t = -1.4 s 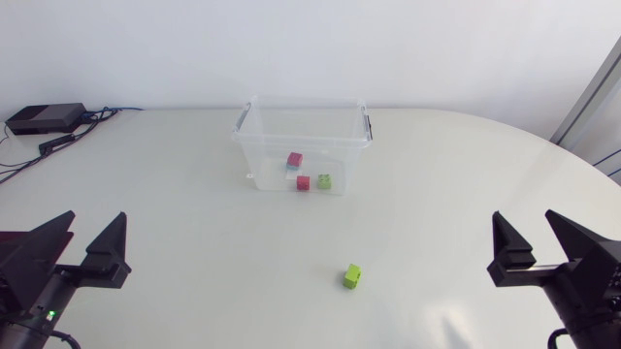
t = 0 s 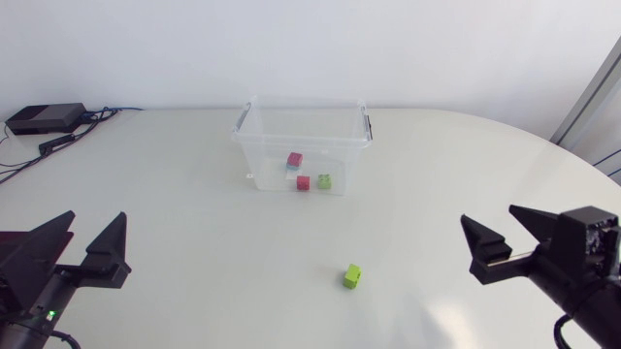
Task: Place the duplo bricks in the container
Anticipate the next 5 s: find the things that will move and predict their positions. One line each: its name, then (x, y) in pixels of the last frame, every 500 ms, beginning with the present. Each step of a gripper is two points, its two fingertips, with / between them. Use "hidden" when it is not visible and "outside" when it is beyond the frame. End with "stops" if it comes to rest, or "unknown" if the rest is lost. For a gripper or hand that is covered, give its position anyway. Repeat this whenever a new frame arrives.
lime green duplo brick: (352, 276) (352, 276) (352, 276) (352, 276) (352, 276) (352, 273) (356, 237) hidden hidden hidden (309, 168)
robot's right gripper: (455, 223)/(505, 213) (374, 271)/(407, 240) (349, 297)/(374, 262) (342, 299)/(365, 267) (342, 302)/(359, 269) (346, 289)/(353, 273) (344, 269)/(351, 258) (364, 163)/(377, 157) (336, 112)/(348, 108) (310, 102)/(328, 97) (336, 77)/(377, 68)

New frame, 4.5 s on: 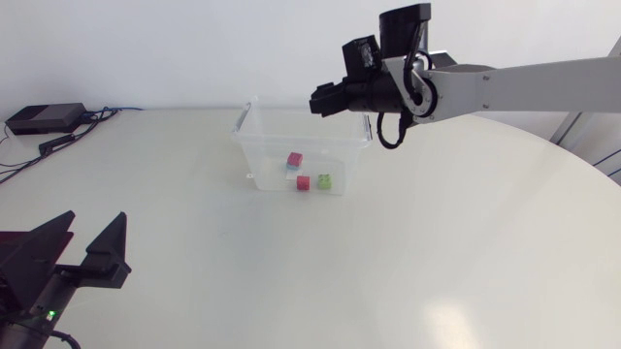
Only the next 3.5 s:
robot's right gripper: (310, 102)/(328, 97) (336, 77)/(377, 68) (389, 117)/(441, 103) (438, 177)/(491, 161) (421, 248)/(469, 219) (416, 249)/(463, 218) (438, 233)/(489, 213) (478, 217)/(533, 213)

